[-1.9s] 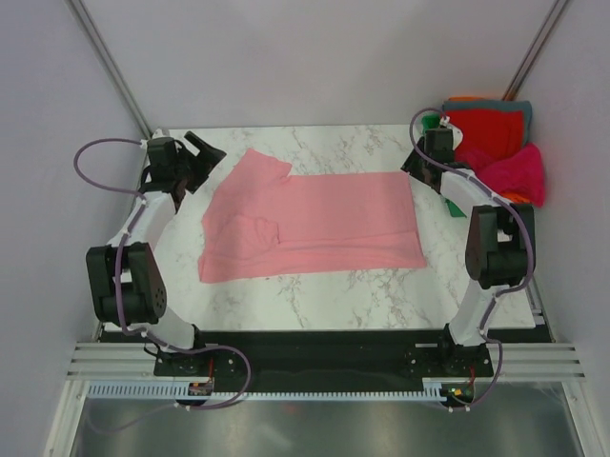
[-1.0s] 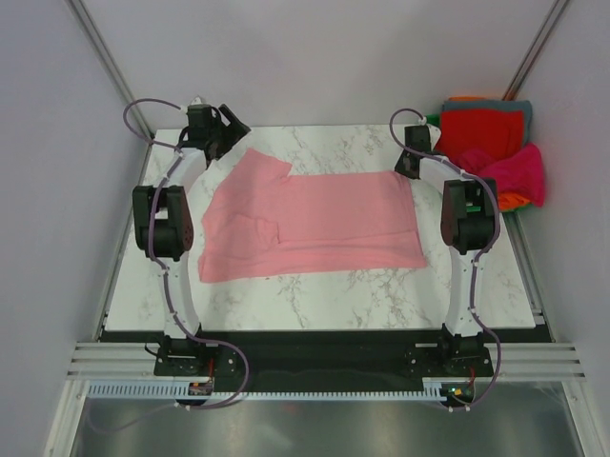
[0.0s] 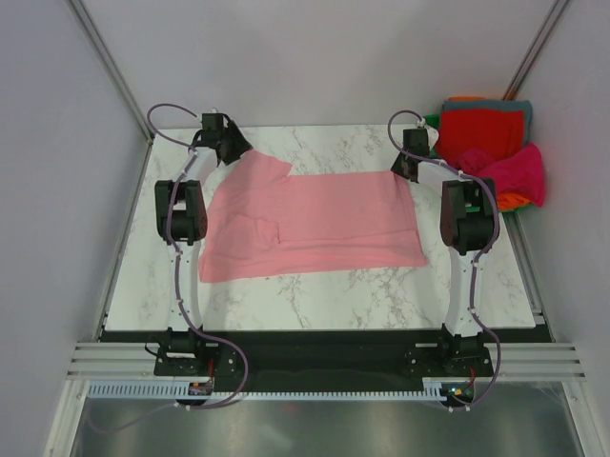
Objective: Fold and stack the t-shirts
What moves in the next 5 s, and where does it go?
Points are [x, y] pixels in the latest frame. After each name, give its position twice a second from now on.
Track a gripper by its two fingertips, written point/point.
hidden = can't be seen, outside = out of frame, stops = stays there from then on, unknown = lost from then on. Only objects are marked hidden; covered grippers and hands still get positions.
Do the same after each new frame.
pink t-shirt: [303, 222] [303, 222] [303, 222] [303, 222] [307, 224] [310, 228] [311, 230] [310, 234] [311, 239] stops
robot's left gripper: [241, 157]/[252, 148] [252, 154]/[254, 153] [251, 163]/[251, 163] [241, 151]/[241, 151] [233, 159]/[233, 159] [230, 173]/[230, 173] [227, 180]/[227, 180] [224, 186]/[224, 186] [222, 203]/[222, 203] [220, 219]/[220, 219] [223, 242]/[223, 242]
robot's right gripper: [399, 170]/[399, 170] [398, 171]/[398, 171] [400, 179]/[400, 179] [404, 174]/[404, 174] [410, 179]/[410, 179] [419, 173]/[419, 173] [417, 178]/[417, 178] [420, 185]/[420, 185] [420, 201]/[420, 201] [421, 217]/[421, 217] [423, 227]/[423, 227]

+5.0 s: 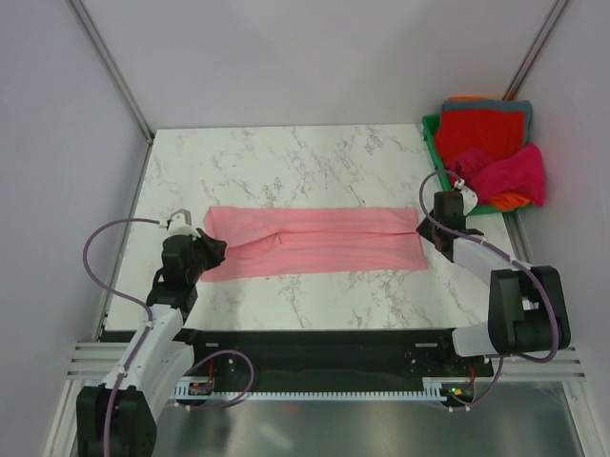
robot's left gripper: [223, 242]/[223, 242] [218, 249]/[224, 246] [219, 229]/[229, 222] [230, 214]/[239, 207] [233, 220]/[242, 213] stops
robot's right gripper: [423, 227]/[423, 227] [427, 221]/[436, 228] [350, 214]/[358, 216] [274, 215]/[282, 215] [267, 230]/[273, 230] [276, 244]/[276, 244] [278, 249]/[288, 247] [256, 225]/[267, 222] [250, 241]/[258, 239] [266, 263]/[271, 262] [273, 258]/[281, 256]

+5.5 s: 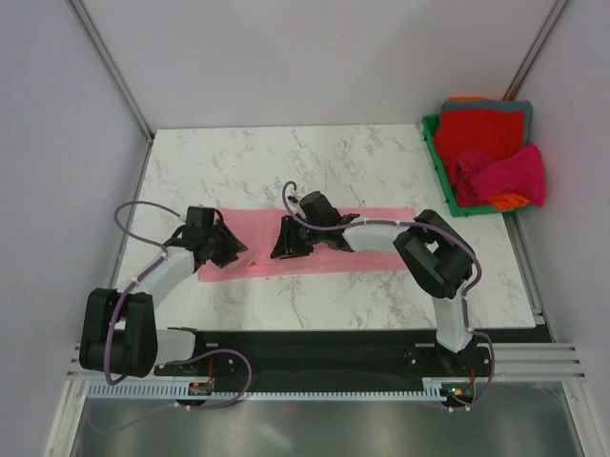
robot's left gripper: [237, 256]/[246, 247] [237, 267]/[245, 259] [236, 266]/[245, 258] [233, 267]/[242, 259] [246, 254]/[256, 244] [264, 264]/[268, 257] [260, 271]/[259, 270] [265, 273]/[276, 266] [259, 268]/[276, 258] [240, 258]/[260, 245] [229, 234]/[229, 234]
robot's right gripper: [273, 256]/[281, 257] [273, 259]/[279, 260] [280, 261]/[280, 261] [289, 255]/[300, 256] [301, 244]/[313, 243] [318, 241]/[332, 240] [324, 239]/[338, 238] [342, 236]/[361, 237] [393, 250]/[393, 250] [402, 255]/[402, 255] [397, 252]/[397, 252]

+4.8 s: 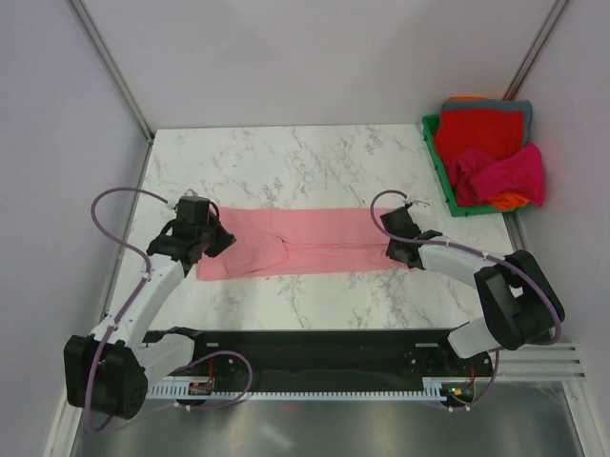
pink t-shirt: [309, 242] [307, 242] [295, 233] [306, 245] [309, 244] [311, 244] [311, 244] [312, 241] [316, 234] [320, 227] [321, 226]
robot's left gripper: [233, 239]/[233, 239] [235, 228]/[235, 228] [250, 199]/[250, 199] [303, 173]/[303, 173] [328, 165]/[328, 165] [296, 160]/[308, 149] [255, 172]/[269, 157] [259, 184]/[272, 169] [268, 180]/[282, 166] [270, 208]/[287, 195] [261, 279]/[280, 271]
robot's right gripper: [397, 252]/[397, 252] [395, 259]/[395, 259] [347, 277]/[347, 277] [294, 284]/[298, 284] [348, 195]/[357, 198] [339, 174]/[348, 180] [327, 166]/[334, 171] [337, 166]/[337, 166] [349, 152]/[355, 158] [351, 190]/[361, 197] [351, 275]/[364, 277]

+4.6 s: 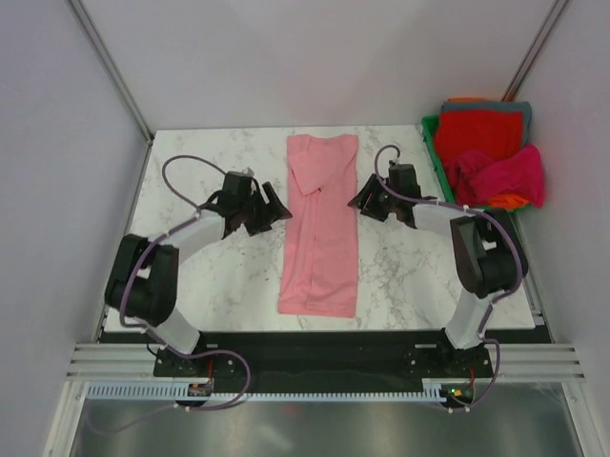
pink t-shirt: [321, 226] [321, 226] [321, 226] [323, 226] [324, 227] [325, 227] [326, 218] [325, 200] [325, 195] stops
robot's left gripper: [271, 224]/[289, 213] [260, 291]/[279, 284] [264, 309]/[281, 303] [271, 311]/[282, 307] [283, 316]/[290, 313] [287, 313]/[287, 313] [299, 277]/[299, 277] [290, 222]/[290, 222] [297, 198]/[297, 198] [290, 193]/[305, 179] [285, 221]/[301, 209]
robot's right gripper: [349, 204]/[361, 211] [352, 287]/[365, 289] [348, 306]/[356, 307] [358, 311]/[358, 311] [360, 312]/[360, 312] [361, 312]/[361, 312] [357, 276]/[357, 276] [360, 209]/[360, 209] [358, 189]/[358, 189] [349, 177]/[365, 185] [361, 211]/[374, 216]

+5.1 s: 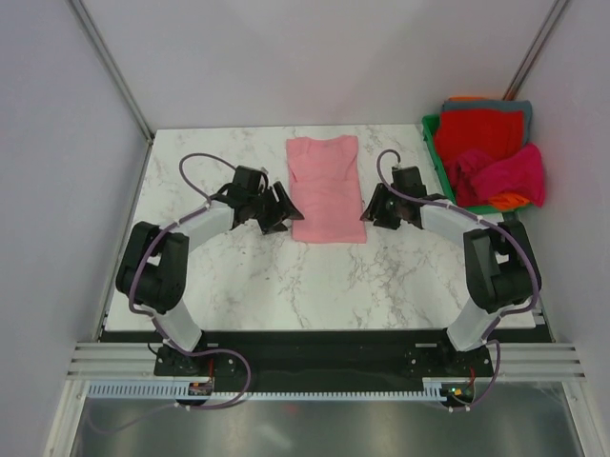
pink t-shirt: [325, 190] [325, 190] [325, 191] [327, 200] [332, 224] [334, 234] [332, 228] [334, 222] [335, 217] stops
robot's left gripper: [286, 227]/[302, 217] [292, 243]/[300, 238] [294, 242]/[297, 240] [292, 247]/[292, 247] [295, 268]/[295, 268] [291, 265]/[291, 265] [287, 225]/[287, 225] [293, 193]/[293, 193] [290, 192]/[305, 181] [285, 207]/[299, 198] [292, 193]/[302, 186]
robot's right gripper: [362, 218]/[374, 223] [358, 233]/[367, 237] [360, 236]/[364, 238] [364, 243]/[364, 243] [374, 261]/[374, 261] [384, 256]/[384, 256] [377, 220]/[377, 220] [374, 196]/[374, 196] [367, 185]/[389, 194] [370, 201]/[379, 204] [361, 189]/[369, 191]

